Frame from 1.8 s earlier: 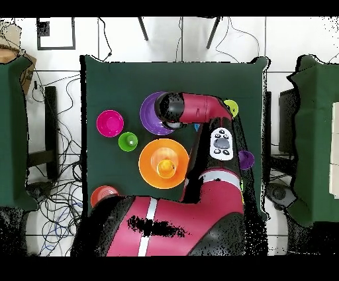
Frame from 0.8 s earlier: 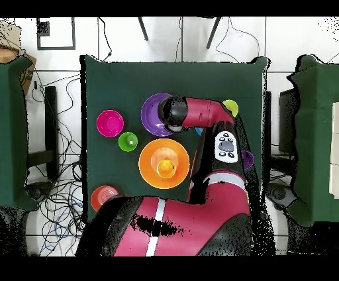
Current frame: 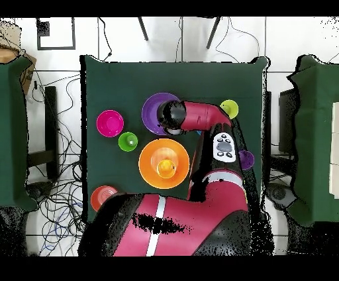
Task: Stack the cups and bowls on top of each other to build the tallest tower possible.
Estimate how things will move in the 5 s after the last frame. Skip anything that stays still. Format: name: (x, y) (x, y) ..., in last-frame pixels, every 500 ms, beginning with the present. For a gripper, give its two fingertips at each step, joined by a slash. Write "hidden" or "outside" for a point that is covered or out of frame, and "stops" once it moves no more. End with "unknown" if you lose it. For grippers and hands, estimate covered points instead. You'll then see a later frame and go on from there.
purple bowl: (163, 114) (166, 113) (166, 113) (166, 112) (163, 110) (162, 109) (161, 109) (161, 109) (160, 110) (158, 113) (157, 118)
gripper: (176, 121)/(186, 123) (175, 124)/(185, 126) (175, 123)/(184, 125) (175, 122)/(184, 124) (177, 117)/(180, 117) (176, 117)/(179, 117) (176, 117)/(179, 117) (176, 117)/(178, 117) (175, 118)/(177, 118) (175, 118)/(175, 118) (175, 122)/(175, 122)

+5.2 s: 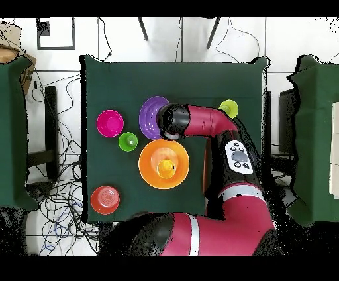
purple bowl: (157, 118) (157, 119) (157, 119) (156, 123) (156, 122) (155, 122) (154, 128) (152, 135) (149, 140) (145, 143) (139, 144)
gripper: (174, 124)/(174, 124) (174, 125)/(174, 125) (174, 124)/(174, 124) (174, 128)/(174, 128) (175, 127)/(175, 127) (175, 127)/(175, 127) (173, 134)/(173, 134) (171, 140)/(171, 140) (168, 145)/(168, 145) (161, 150)/(161, 150) (154, 151)/(154, 151)

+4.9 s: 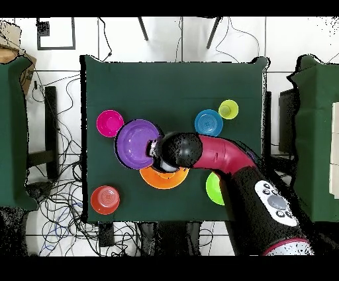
purple bowl: (140, 144) (130, 146) (125, 148) (124, 151) (125, 153) (127, 155) (131, 156) (138, 155) (141, 154) (141, 154) (142, 159)
gripper: (158, 151)/(158, 151) (150, 151)/(150, 151) (145, 153)/(145, 153) (144, 156)/(144, 156) (144, 157)/(144, 157) (146, 157)/(146, 157) (148, 159)/(148, 159) (155, 158)/(155, 158) (160, 158)/(160, 158) stops

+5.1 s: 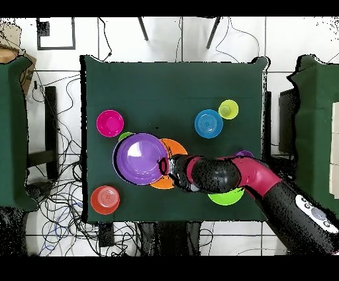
purple bowl: (142, 159) (148, 164) (151, 166) (153, 170) (156, 176) (161, 180) (163, 182) (163, 183) (160, 180) (161, 174) (164, 172)
gripper: (160, 161)/(160, 161) (164, 166)/(164, 166) (167, 168)/(167, 168) (169, 170)/(169, 170) (173, 178)/(173, 178) (177, 182)/(177, 182) (180, 185)/(180, 185) (180, 185)/(180, 185) (179, 180)/(179, 180) (177, 172)/(177, 172) (180, 172)/(180, 172)

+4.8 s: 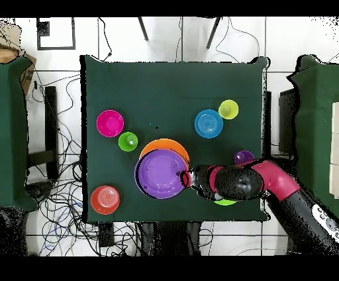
purple bowl: (163, 174) (166, 170) (166, 160) (166, 158) (167, 159) (168, 160) (168, 160) (169, 161) stops
gripper: (179, 173)/(179, 173) (183, 170)/(183, 170) (182, 160)/(182, 160) (183, 159)/(183, 159) (183, 159)/(183, 159) (184, 160)/(184, 160) stops

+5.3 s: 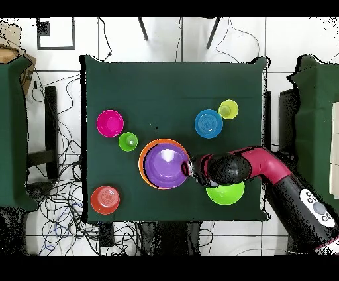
purple bowl: (167, 165) (167, 166) (167, 167) (166, 169) (166, 169) (166, 169) (166, 170) (165, 172) (164, 173) (165, 173) (167, 170)
gripper: (184, 164)/(184, 164) (184, 166)/(184, 166) (183, 167)/(183, 167) (182, 167)/(182, 167) (182, 168)/(182, 168) (182, 168)/(182, 168) (182, 169)/(182, 169) (181, 170)/(181, 170) (180, 170)/(180, 170) (180, 170)/(180, 170) (175, 172)/(184, 170)

